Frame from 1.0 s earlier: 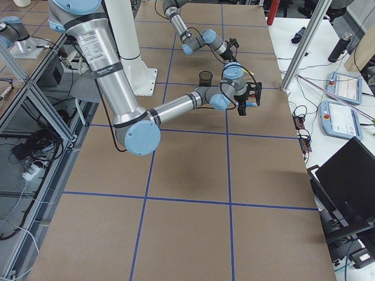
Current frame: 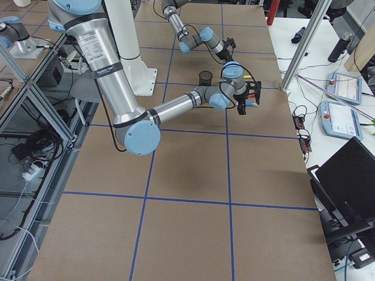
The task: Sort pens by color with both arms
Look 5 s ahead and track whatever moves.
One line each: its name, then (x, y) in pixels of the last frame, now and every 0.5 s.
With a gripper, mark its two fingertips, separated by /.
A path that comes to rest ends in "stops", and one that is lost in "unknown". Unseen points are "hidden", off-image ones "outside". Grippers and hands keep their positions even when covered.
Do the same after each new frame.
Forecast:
robot's left gripper: (235, 64)/(237, 71) (230, 42)/(230, 50) (224, 15)/(223, 22) outside/(218, 5) outside/(214, 2) outside/(213, 2) outside/(213, 1) outside/(213, 0) stops
robot's right gripper: (246, 99)/(244, 114) (249, 103)/(249, 117) (246, 127)/(249, 142) (238, 150)/(241, 168) (233, 160)/(235, 180) (230, 163)/(233, 182) (231, 162)/(234, 181) (230, 161)/(234, 181) (226, 162)/(230, 182) stops

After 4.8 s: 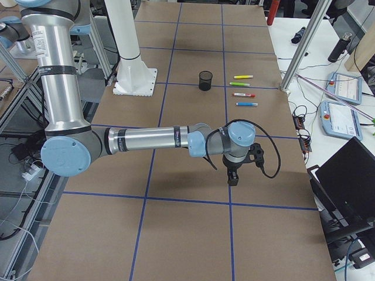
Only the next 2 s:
robot's right gripper: (227, 163)/(230, 182) (225, 165)/(228, 184) (225, 165)/(228, 185) (224, 169)/(226, 188) (223, 170)/(225, 189)

